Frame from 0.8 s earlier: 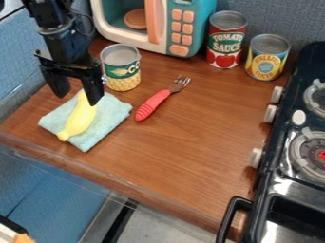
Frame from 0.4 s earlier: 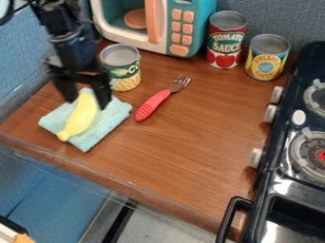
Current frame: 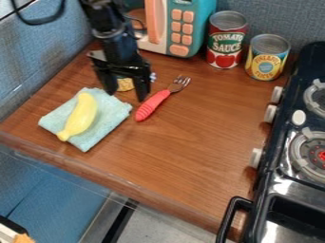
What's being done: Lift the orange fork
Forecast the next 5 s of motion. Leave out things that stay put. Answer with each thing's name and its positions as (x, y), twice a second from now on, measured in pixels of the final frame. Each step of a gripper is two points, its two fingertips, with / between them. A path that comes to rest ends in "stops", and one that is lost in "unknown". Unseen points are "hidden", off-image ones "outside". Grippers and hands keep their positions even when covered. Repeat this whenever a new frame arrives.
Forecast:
orange-handled fork: (161, 98) (161, 98) (161, 98) (161, 98) (151, 72) (123, 52) (93, 53) (91, 60) (118, 69) (163, 83) (186, 93)
green and yellow corn can: (121, 67) (121, 67) (121, 67) (121, 67) (121, 67) (121, 67) (121, 67) (126, 70) (148, 77) (192, 92) (222, 103)
black robot gripper: (111, 93)/(142, 100) (131, 99)/(159, 108) (138, 106)/(157, 113) (140, 108)/(155, 116) (128, 83)/(143, 89) (101, 64)/(117, 69) (71, 64)/(87, 69) (69, 70)/(85, 76) (97, 79)/(114, 84) (142, 95)/(159, 100) (164, 104)/(182, 110)

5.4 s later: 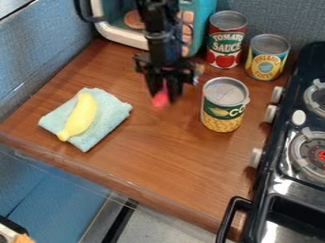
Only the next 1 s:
orange-handled fork: (177, 84) (172, 89) (172, 88)
black robot gripper: (155, 96)/(173, 101) (152, 101)/(168, 106) (152, 100)/(170, 105)

